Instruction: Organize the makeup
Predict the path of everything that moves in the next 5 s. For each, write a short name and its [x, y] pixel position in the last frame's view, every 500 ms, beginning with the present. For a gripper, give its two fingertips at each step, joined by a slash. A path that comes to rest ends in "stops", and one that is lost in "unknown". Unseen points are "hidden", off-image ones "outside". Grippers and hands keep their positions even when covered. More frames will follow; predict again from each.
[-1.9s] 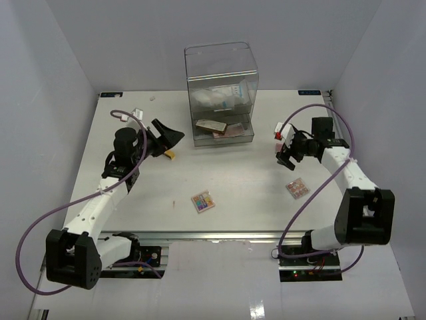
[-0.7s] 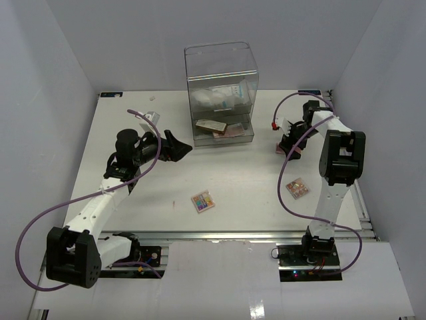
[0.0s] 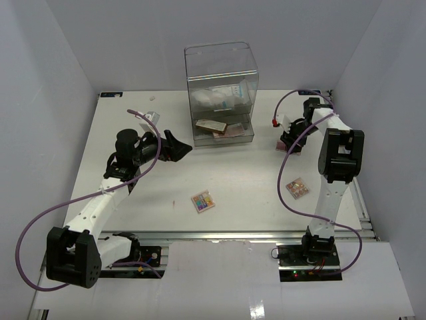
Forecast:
pink blush palette: [288, 147] [287, 147] [242, 131] [231, 125] [234, 127] stops
robot's left gripper: [178, 144]/[191, 147] [178, 144]/[191, 147] [178, 144]/[191, 147] [177, 144]/[191, 147] [177, 144]/[191, 147] [181, 147]/[194, 151] [196, 181]/[213, 187] [189, 203]/[209, 201] [196, 201]/[216, 194] [201, 197]/[219, 191] [198, 196]/[216, 192]
robot's right gripper: [287, 153]/[289, 145] [287, 153]/[289, 143] [235, 138]/[235, 126] [232, 130]/[234, 119] [235, 130]/[237, 117] [239, 139]/[241, 122] [255, 183]/[258, 164] [259, 176]/[263, 157] stops

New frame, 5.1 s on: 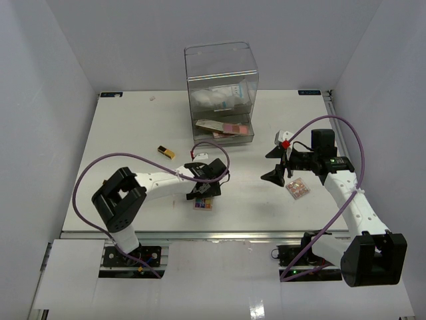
multicolored eyeshadow palette: [204, 201] [205, 166] [209, 138] [212, 128] [210, 126] [208, 129] [206, 132] stops
robot's left gripper: [195, 195]/[213, 193] [192, 170]/[210, 165] [202, 131]/[218, 123] [200, 118]/[216, 111] [199, 118]/[215, 111] [197, 122]/[213, 114] [196, 125]/[212, 118] [196, 127]/[214, 121] [181, 124]/[202, 129] [176, 142]/[196, 152] [175, 141]/[195, 152]
robot's right gripper: [260, 176]/[265, 156] [261, 176]/[266, 156] [261, 176]/[266, 157] [261, 178]/[266, 158] [261, 178]/[266, 158] [261, 178]/[266, 158] [261, 178]/[266, 159] [261, 178]/[266, 159] [269, 181]/[277, 163] [285, 206]/[295, 190] [291, 199]/[305, 186]

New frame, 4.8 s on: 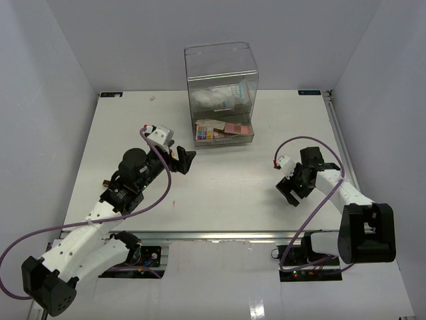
rose-brown eyeshadow palette: [298, 188] [299, 187] [299, 185] [300, 185] [300, 185] [300, 185] [299, 184] [296, 176] [258, 144] [237, 127] [236, 126]
robot's right gripper: [289, 202]/[302, 188] [291, 197]/[304, 183] [293, 184]/[305, 168] [295, 190]/[305, 174] [295, 191]/[302, 175] [295, 192]/[302, 176] [295, 191]/[301, 178] [289, 184]/[296, 171] [246, 144]/[250, 128] [229, 134]/[238, 123] [228, 129]/[241, 121]

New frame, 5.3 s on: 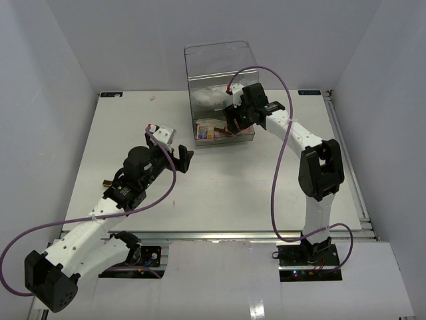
robot's right gripper: [229, 129]/[242, 121] [233, 134]/[246, 127] [234, 129]/[249, 126] [233, 122]/[249, 120] [231, 125]/[250, 122] [228, 123]/[245, 118] [228, 161]/[227, 142] [231, 163]/[227, 143] [221, 145]/[223, 125] [219, 157]/[213, 136] [226, 163]/[222, 143]

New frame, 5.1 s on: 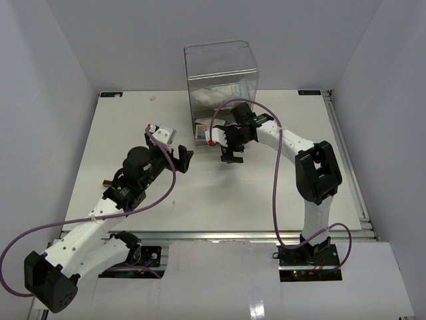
multicolored eyeshadow palette: [204, 132] [204, 124] [203, 122] [203, 122] [203, 122] [203, 121] [202, 121] hidden hidden hidden hidden
clear plastic drawer: [223, 129] [223, 120] [222, 117] [222, 117] [222, 117] [221, 116] stops
robot's left gripper: [172, 141]/[193, 151] [172, 141]/[193, 151] [172, 142]/[193, 151] [172, 142]/[193, 151] [172, 142]/[193, 151] [173, 142]/[193, 152] [174, 144]/[194, 154] [201, 150]/[215, 157] [214, 141]/[227, 138] [215, 135]/[223, 128] [216, 127]/[218, 124]
robot's right gripper: [227, 162]/[223, 142] [220, 141]/[224, 121] [215, 140]/[221, 122] [212, 146]/[212, 126] [219, 147]/[219, 128] [218, 142]/[222, 123] [217, 142]/[221, 124] [238, 138]/[248, 119] [277, 143]/[287, 131] stops

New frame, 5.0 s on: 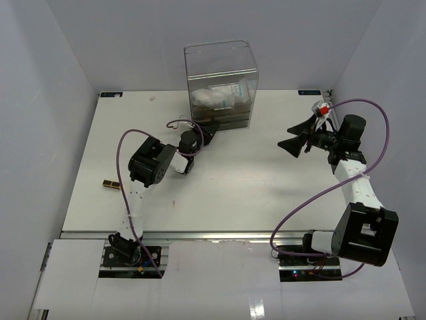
black and gold lipstick: hidden hidden [166, 152] [166, 152] [166, 152] hidden hidden [169, 153] [174, 150] [192, 140] [205, 132]
clear plastic drawer: [221, 121] [221, 122] [220, 133] stops
robot's left gripper: [216, 127]/[218, 124] [217, 125]/[217, 125] [217, 143]/[217, 142] [216, 150]/[218, 145] [212, 143]/[219, 136] [185, 155]/[200, 143] [162, 157]/[173, 145] [163, 154]/[172, 146] [168, 153]/[172, 150] [194, 137]/[197, 134] [205, 135]/[208, 129]

